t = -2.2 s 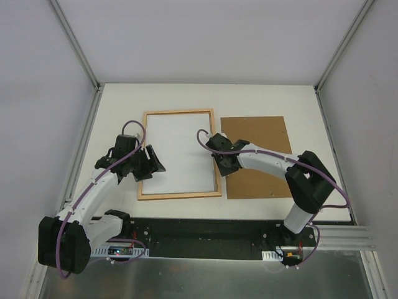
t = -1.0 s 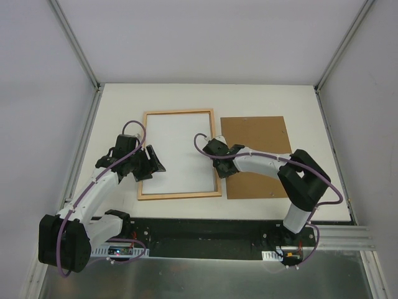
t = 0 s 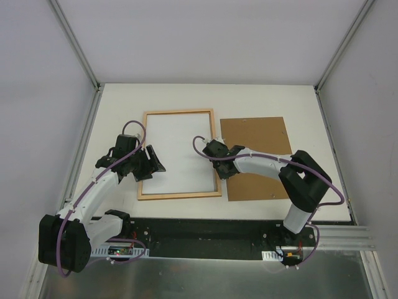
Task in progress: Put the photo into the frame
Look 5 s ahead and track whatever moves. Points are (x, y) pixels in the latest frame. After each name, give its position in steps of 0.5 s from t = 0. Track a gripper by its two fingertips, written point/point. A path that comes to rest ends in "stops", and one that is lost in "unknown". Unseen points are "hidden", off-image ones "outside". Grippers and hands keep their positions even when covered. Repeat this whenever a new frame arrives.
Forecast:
robot's left gripper: (153, 175)/(164, 169) (153, 175)/(164, 169) (152, 175)/(164, 169) (152, 175)/(164, 169) (153, 175)/(165, 169) (153, 176)/(165, 169) (153, 176)/(165, 169) (153, 176)/(165, 169) (153, 175)/(165, 169) (154, 176)/(166, 170) (163, 180)/(176, 175)
robot's right gripper: (227, 175)/(227, 174) (226, 174)/(226, 174) (227, 180)/(230, 178) (227, 179)/(230, 178) (225, 177)/(228, 175) (225, 176)/(229, 175) (226, 176)/(228, 175) (226, 178)/(228, 177) (226, 177)/(226, 177) (224, 176)/(224, 176) (231, 183)/(239, 180)

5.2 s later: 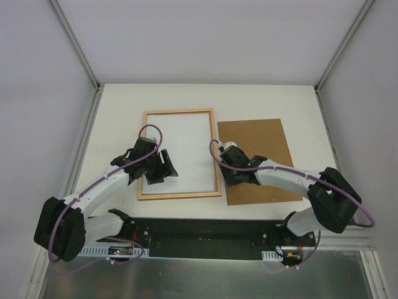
robot's left gripper: (164, 179)/(177, 174) (164, 178)/(177, 173) (164, 178)/(177, 172) (164, 178)/(177, 172) (164, 178)/(177, 172) (173, 176)/(186, 172) (222, 162)/(236, 160) (220, 165)/(233, 163) (219, 157)/(232, 154) (216, 146)/(228, 142) (218, 141)/(230, 136)
robot's right gripper: (228, 181)/(235, 178) (225, 181)/(230, 179) (225, 179)/(226, 179) (226, 179)/(226, 179) (227, 179)/(227, 179) (234, 174)/(241, 172) (264, 166)/(275, 169) (275, 164)/(291, 171) (283, 151)/(300, 163) (282, 141)/(296, 154) (279, 136)/(293, 149)

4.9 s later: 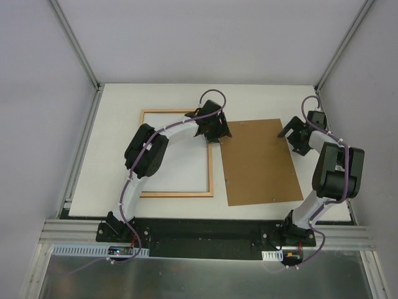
robot's right gripper: (280, 136)/(294, 149) (278, 136)/(291, 148) (277, 136)/(291, 148) (277, 136)/(291, 148) (276, 136)/(290, 148) (275, 136)/(290, 148) (275, 135)/(289, 147) (274, 134)/(289, 146) stops

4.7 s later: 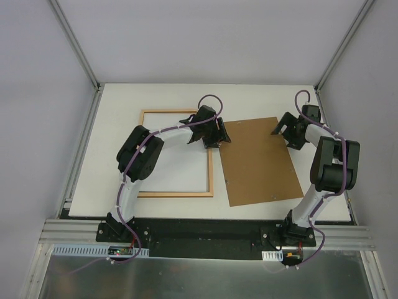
wooden picture frame with white photo: (173, 154) (172, 154) (168, 154) (164, 154) (164, 154) (161, 154) (156, 154) (154, 154) stops
brown backing board: (257, 162) (252, 162) (249, 162) (247, 162) (245, 164) (238, 165) (237, 165) (237, 165) (235, 166) (232, 166) (229, 162)
robot's left gripper: (220, 146)/(231, 141) (225, 144)/(236, 139) (213, 148)/(225, 144) (208, 148)/(220, 145) (212, 149)/(224, 147) (220, 145)/(233, 143) (198, 156)/(211, 154) (202, 154)/(215, 152) (202, 154)/(215, 153) (198, 153)/(211, 152) (196, 152)/(209, 151)
robot's right gripper: (272, 134)/(287, 145) (267, 134)/(281, 145) (266, 135)/(280, 145) (265, 135)/(279, 145) (262, 136)/(277, 145) (255, 139)/(270, 148) (256, 142)/(270, 151) (255, 144)/(270, 152) (255, 146)/(268, 153) (254, 149)/(265, 156) (254, 139)/(263, 148)

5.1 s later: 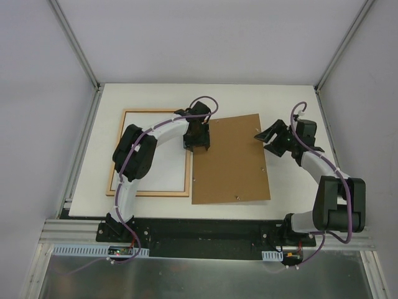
wooden picture frame with white photo: (152, 153) (151, 153) (151, 153) (151, 153) (151, 153) (151, 153) (151, 153) (155, 154) (178, 157) (194, 161) (200, 162)
brown backing board: (229, 161) (228, 155) (228, 151) (231, 152) (240, 155) (240, 145) (238, 131) (234, 126) (225, 134) (214, 146) (209, 152)
robot's left gripper: (195, 151)/(208, 150) (195, 149)/(208, 148) (201, 148)/(213, 146) (201, 156)/(214, 154) (190, 144)/(202, 141) (114, 138)/(122, 128) (106, 148)/(110, 140) (113, 150)/(116, 144) (136, 152)/(139, 147) (152, 159)/(155, 154) (154, 159)/(158, 155)
robot's right gripper: (254, 136)/(263, 145) (255, 124)/(260, 134) (235, 128)/(238, 136) (238, 140)/(244, 144) (254, 151)/(254, 151) (258, 127)/(258, 127) (255, 120)/(255, 120) (252, 115)/(252, 115) (243, 125)/(243, 125) (229, 137)/(229, 137) (223, 141)/(223, 141)

